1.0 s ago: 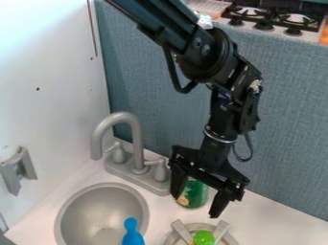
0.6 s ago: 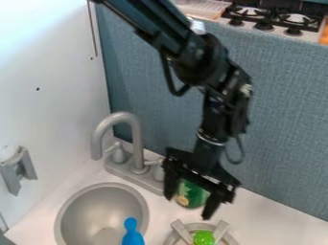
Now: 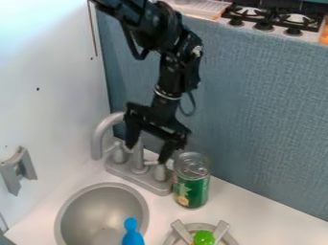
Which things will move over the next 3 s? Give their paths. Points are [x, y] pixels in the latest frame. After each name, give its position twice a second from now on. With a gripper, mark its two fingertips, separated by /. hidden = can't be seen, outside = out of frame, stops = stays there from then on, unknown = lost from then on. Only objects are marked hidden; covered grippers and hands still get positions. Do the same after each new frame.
green tin can: [191, 181] [191, 181] [191, 181] [191, 181] [200, 182] [222, 185] [244, 188]
black robot gripper: [129, 148]/[161, 163] [127, 147]/[155, 164] [134, 147]/[159, 164] [135, 151]/[159, 168] [146, 161]/[171, 178] [182, 176]/[206, 194] [218, 191]/[242, 210]

